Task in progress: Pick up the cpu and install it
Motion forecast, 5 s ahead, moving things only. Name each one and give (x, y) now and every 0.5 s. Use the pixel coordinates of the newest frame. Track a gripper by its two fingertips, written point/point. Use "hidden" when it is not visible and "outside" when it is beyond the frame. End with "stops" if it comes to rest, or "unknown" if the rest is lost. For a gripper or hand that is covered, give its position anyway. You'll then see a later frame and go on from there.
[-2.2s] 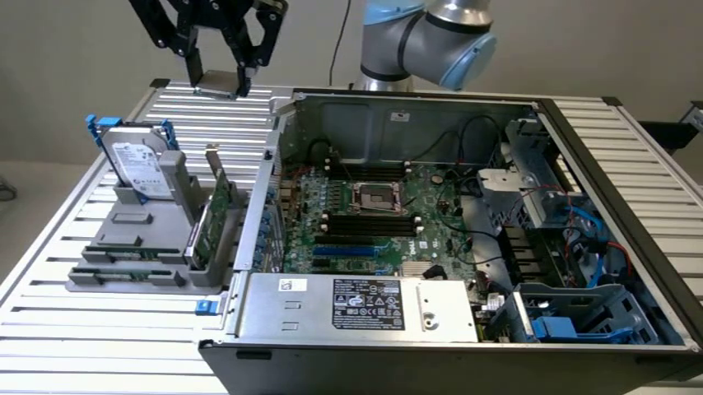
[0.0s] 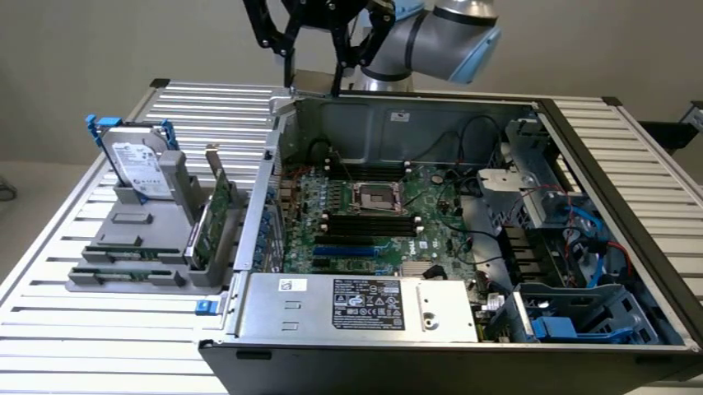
silver CPU chip: (313, 83) (333, 86) (354, 89) (373, 92) (391, 96) (395, 98) (395, 100) (394, 102) (393, 105) (392, 108) (391, 112)
gripper: (333, 93)/(293, 85) (353, 94)/(313, 87) (373, 98)/(334, 91) (391, 101)/(353, 94) (408, 104)/(372, 97) (413, 105)/(378, 99) (411, 106)/(377, 100) (408, 107)/(375, 101) (407, 109)/(375, 104) (407, 112)/(375, 108) (405, 116)/(374, 112)

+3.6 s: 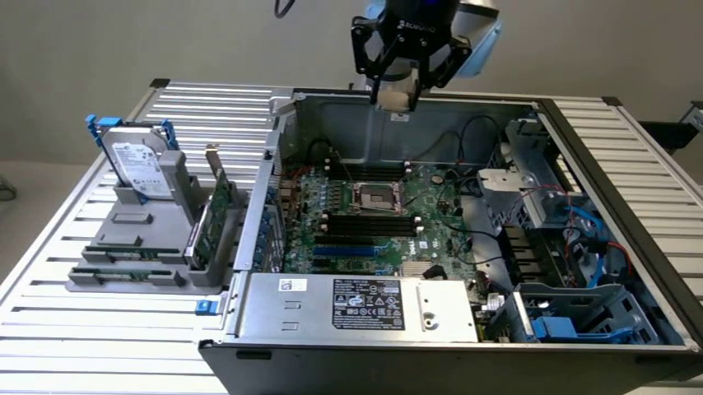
silver CPU chip: (393, 102) (393, 105) (392, 109) (391, 112) (390, 116) stops
gripper: (408, 107)/(375, 101) (407, 110)/(375, 105) (407, 113)/(375, 109) (405, 116)/(374, 113) (404, 120)/(373, 118) (403, 124)/(373, 121) stops

